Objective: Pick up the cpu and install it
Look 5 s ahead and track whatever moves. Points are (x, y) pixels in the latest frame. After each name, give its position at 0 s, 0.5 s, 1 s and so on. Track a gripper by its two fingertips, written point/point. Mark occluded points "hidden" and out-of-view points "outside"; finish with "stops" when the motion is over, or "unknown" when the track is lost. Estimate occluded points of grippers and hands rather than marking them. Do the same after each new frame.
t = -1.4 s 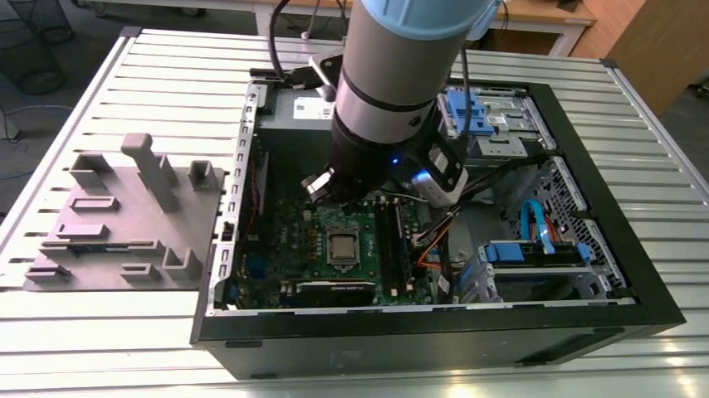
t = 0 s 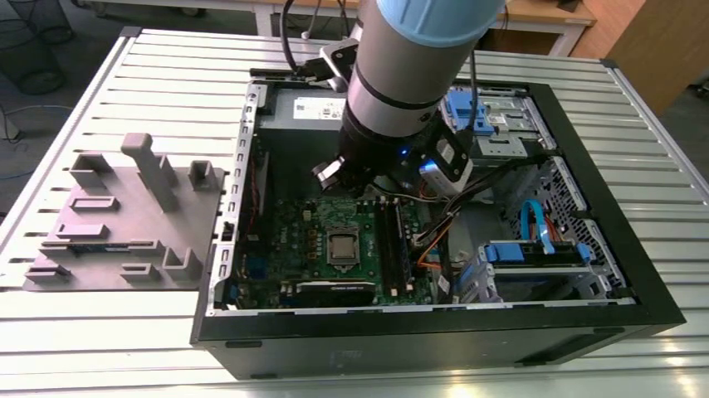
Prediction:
gripper: (359, 195)/(358, 195) (362, 191)/(361, 191) (365, 189)/(364, 189) (368, 188)/(367, 188) (368, 188)/(367, 188) (367, 189)/(367, 189) (367, 190)/(366, 191) (367, 194)/(366, 194) (367, 199)/(366, 200) (367, 204)/(367, 205) (368, 210)/(367, 210)

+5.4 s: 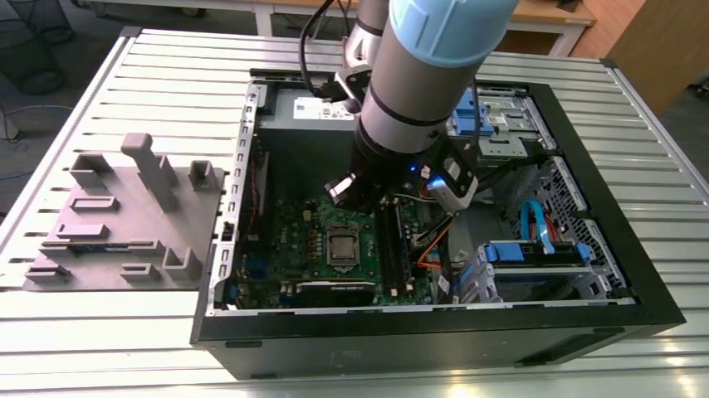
gripper: (368, 213)/(367, 214) (368, 217)/(367, 217) (368, 220)/(367, 221) (368, 222)/(367, 223) (367, 223)/(367, 223) (367, 225)/(366, 226) (367, 228)/(366, 229) (367, 230)/(366, 231) (366, 231)/(366, 232) (366, 236)/(365, 236) (366, 240)/(365, 240)

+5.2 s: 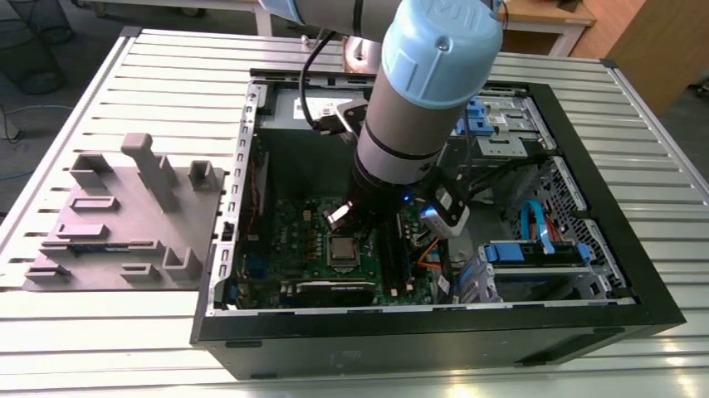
gripper: (366, 240)/(365, 240) (366, 240)/(365, 240) (366, 240)/(365, 240) (366, 241)/(365, 242) (366, 247)/(365, 248) (366, 252)/(365, 252) stops

